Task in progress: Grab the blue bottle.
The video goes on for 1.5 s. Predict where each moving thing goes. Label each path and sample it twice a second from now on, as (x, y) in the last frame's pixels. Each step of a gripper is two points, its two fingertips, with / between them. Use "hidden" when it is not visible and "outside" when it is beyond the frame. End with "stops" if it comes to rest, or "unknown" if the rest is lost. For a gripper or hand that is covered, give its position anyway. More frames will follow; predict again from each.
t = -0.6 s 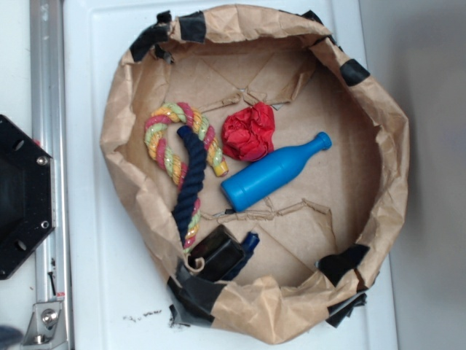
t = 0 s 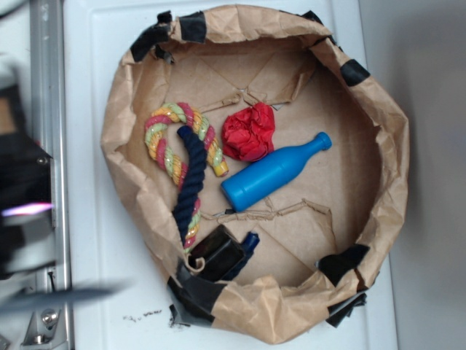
blue bottle: (272, 174) (273, 175) (275, 179) (278, 184)
black robot gripper: outside (225, 107)/(220, 163) (258, 131)/(255, 182) (292, 154)/(290, 200)

